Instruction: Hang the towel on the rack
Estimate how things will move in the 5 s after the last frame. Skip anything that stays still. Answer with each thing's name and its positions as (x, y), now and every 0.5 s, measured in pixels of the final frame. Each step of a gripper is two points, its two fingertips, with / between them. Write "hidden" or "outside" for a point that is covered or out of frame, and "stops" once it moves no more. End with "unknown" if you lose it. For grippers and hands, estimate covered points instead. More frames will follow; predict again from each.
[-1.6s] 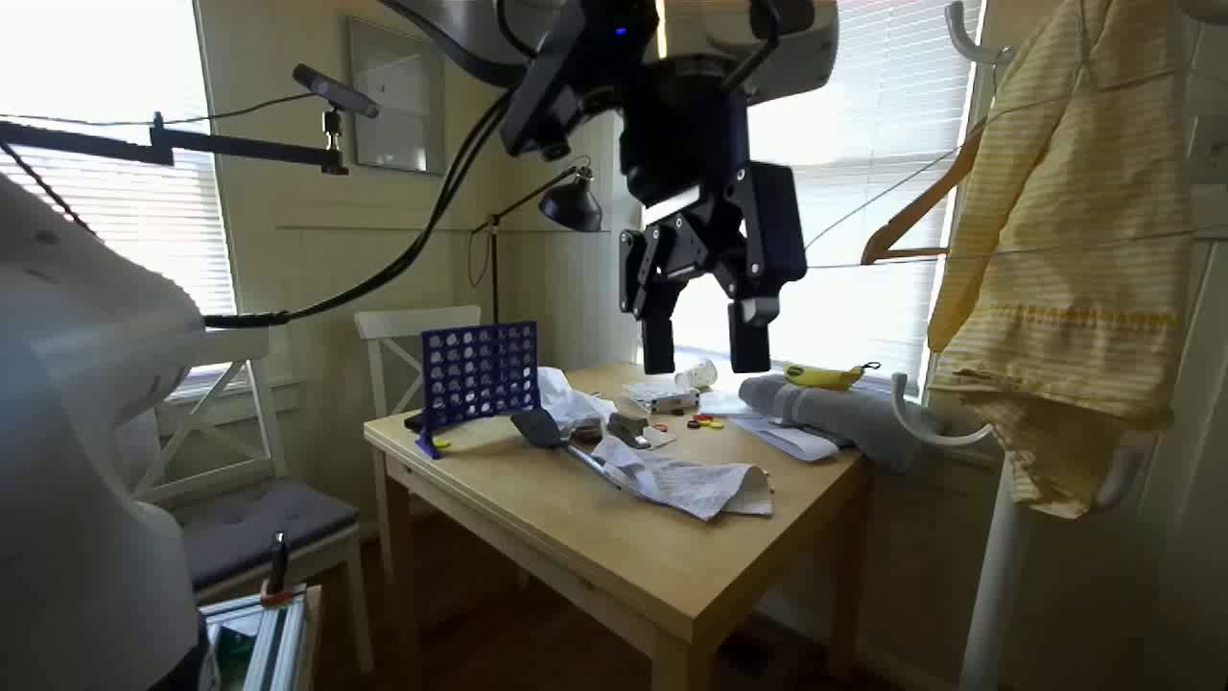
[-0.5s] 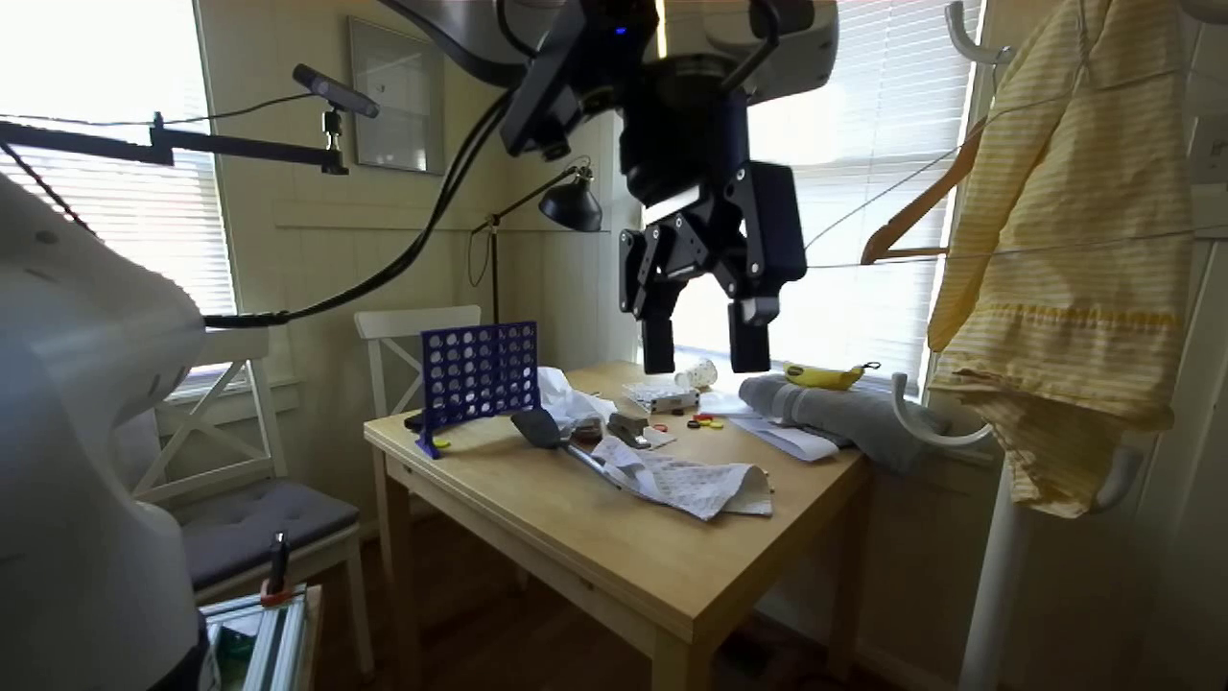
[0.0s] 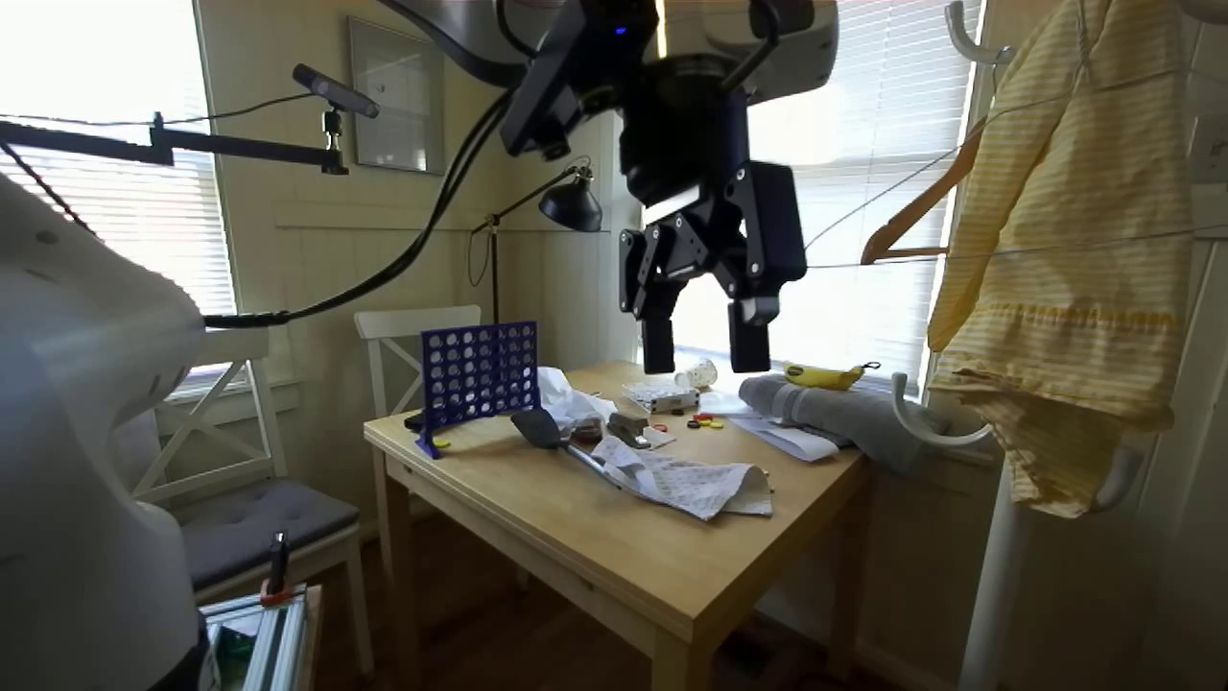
gripper: (752, 370)/(668, 374) (752, 368)/(672, 371) (739, 383)/(690, 367) (714, 415)/(672, 393) (731, 414)/(689, 389) (718, 441)/(681, 404) (704, 511)/(672, 465) (717, 518)/(685, 473) stops

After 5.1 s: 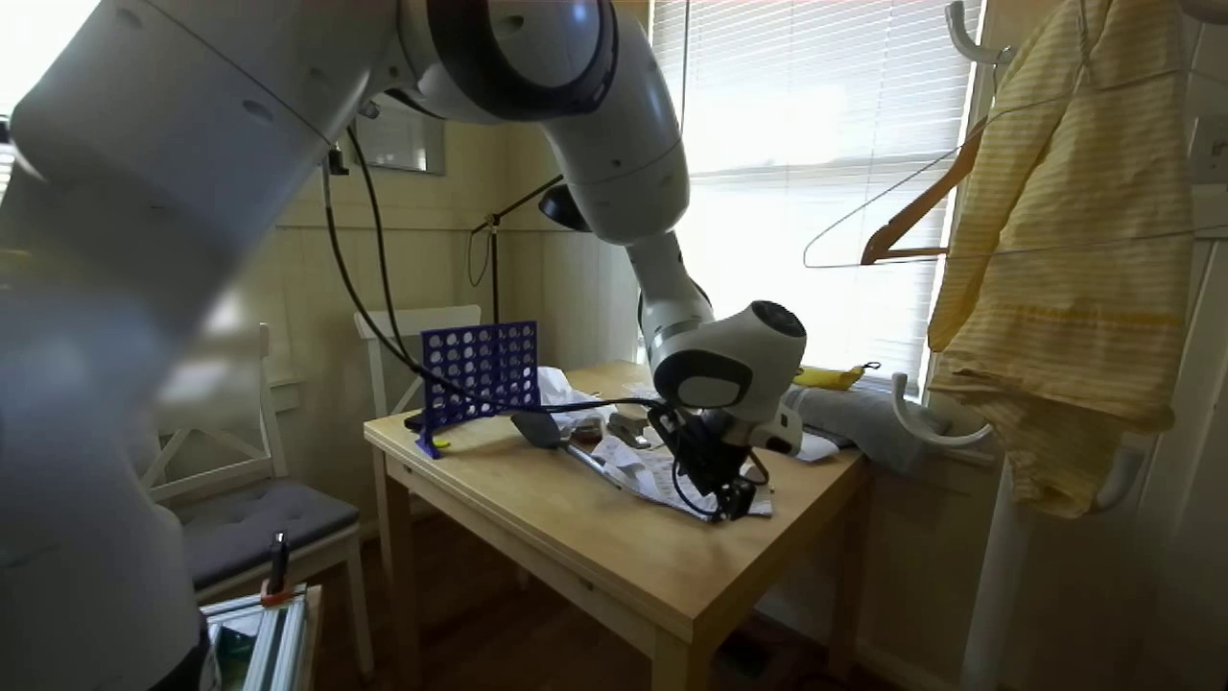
white patterned towel: (685, 480) (685, 480) (685, 480) (685, 480) (686, 480) (691, 480) (704, 478) (728, 464) (745, 441) (805, 380) (845, 305)
gripper: (716, 520)/(685, 477) (718, 522)/(686, 479) (716, 521)/(686, 478) (708, 516)/(685, 483) (700, 509)/(692, 499) (707, 491)/(705, 489) (715, 458)/(714, 457) (745, 378)/(743, 378) (750, 361)/(748, 361) (814, 284)/(812, 284) (856, 167)/(853, 168)

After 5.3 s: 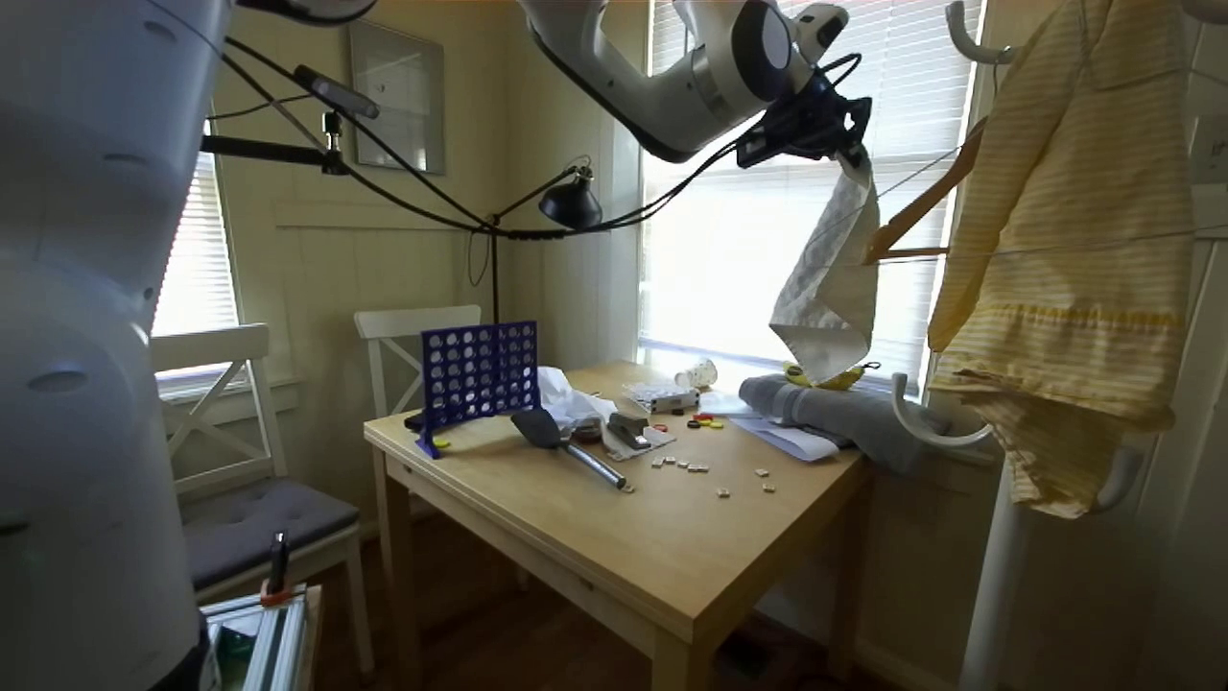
white patterned towel: (831, 280) (874, 231) (913, 160) (946, 109) (957, 100) (956, 100) (952, 100) (949, 99) (952, 95) (956, 90) (957, 84)
gripper: (855, 162)/(853, 163) (881, 126)/(879, 128) outside outside outside outside outside outside (960, 56)/(960, 57) (944, 92)/(943, 94) (939, 108)/(938, 110)

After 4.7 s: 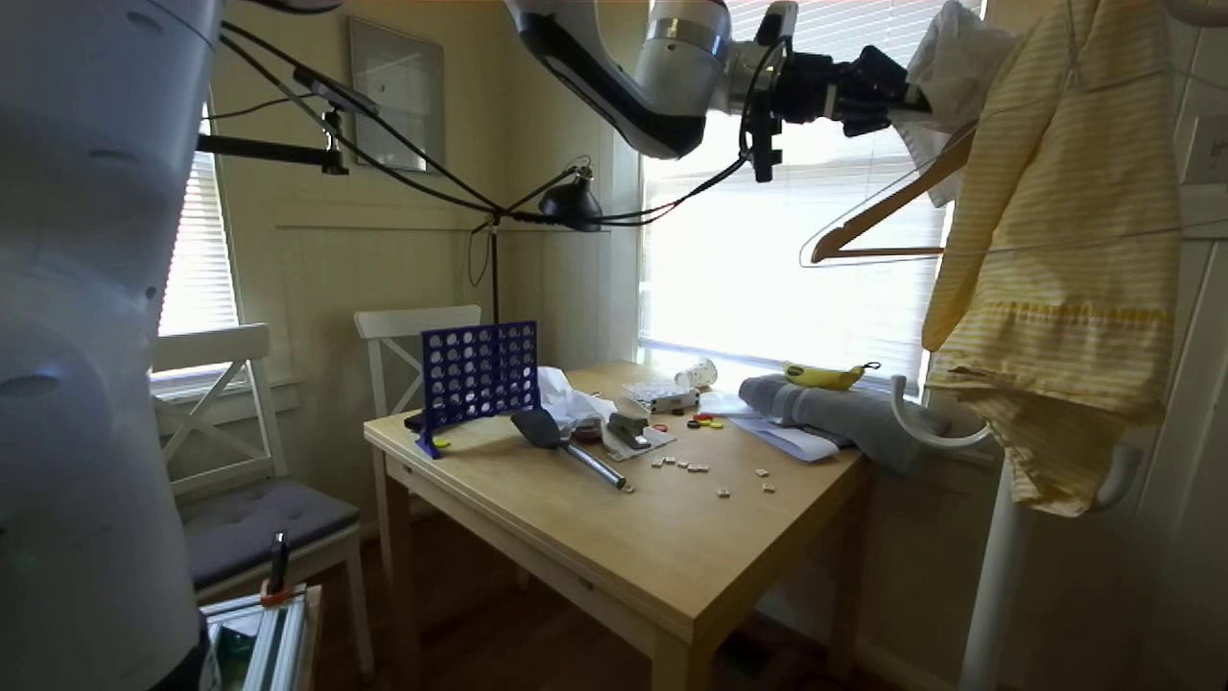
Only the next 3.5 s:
wooden clothes hanger: (963, 202) (962, 202) (962, 202) (963, 204) (964, 208) (968, 209) (981, 201) (990, 203)
gripper: (941, 100)/(940, 102) (937, 113)/(936, 116) (933, 124)/(932, 126) (934, 124)/(927, 137) (919, 127)/(894, 163) (872, 147)/(829, 187) (845, 167)/(799, 198) (795, 193)/(748, 203)

